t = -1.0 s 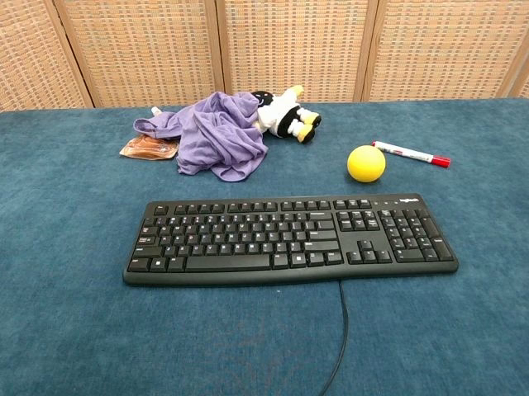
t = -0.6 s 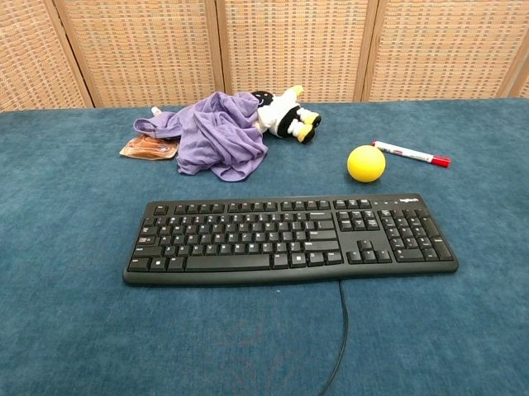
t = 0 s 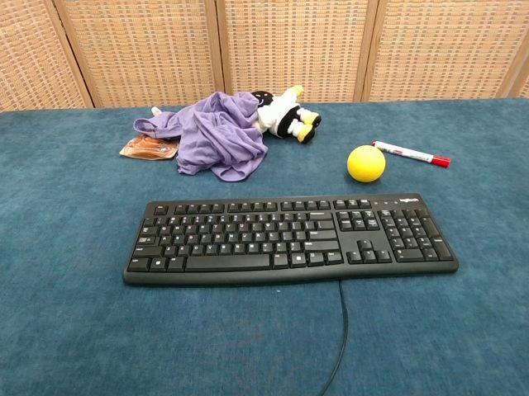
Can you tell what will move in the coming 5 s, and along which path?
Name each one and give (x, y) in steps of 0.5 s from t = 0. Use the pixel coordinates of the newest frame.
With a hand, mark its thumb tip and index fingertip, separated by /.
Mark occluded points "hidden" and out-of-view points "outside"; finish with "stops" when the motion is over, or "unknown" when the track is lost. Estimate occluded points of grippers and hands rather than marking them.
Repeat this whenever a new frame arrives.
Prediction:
white and black robot hand: outside outside outside outside (527, 148)/(472, 139) (502, 169)/(451, 163) (465, 186)/(420, 183) (439, 182)/(400, 181) (424, 183)/(389, 184) (412, 193)/(380, 197) (403, 195)/(372, 201)

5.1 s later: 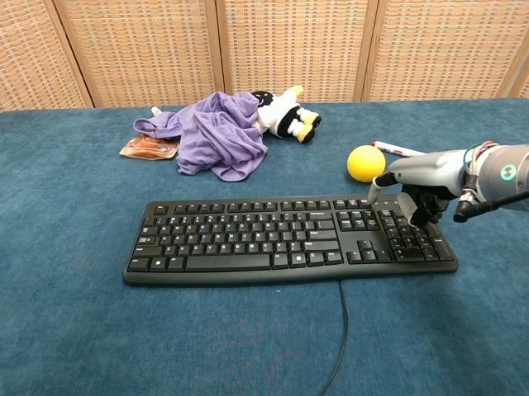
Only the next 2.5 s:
white and black robot hand: (402, 196)/(371, 201) (393, 193)/(364, 199) (393, 197)/(365, 203) (393, 183)/(364, 189) (431, 165)/(393, 135) outside

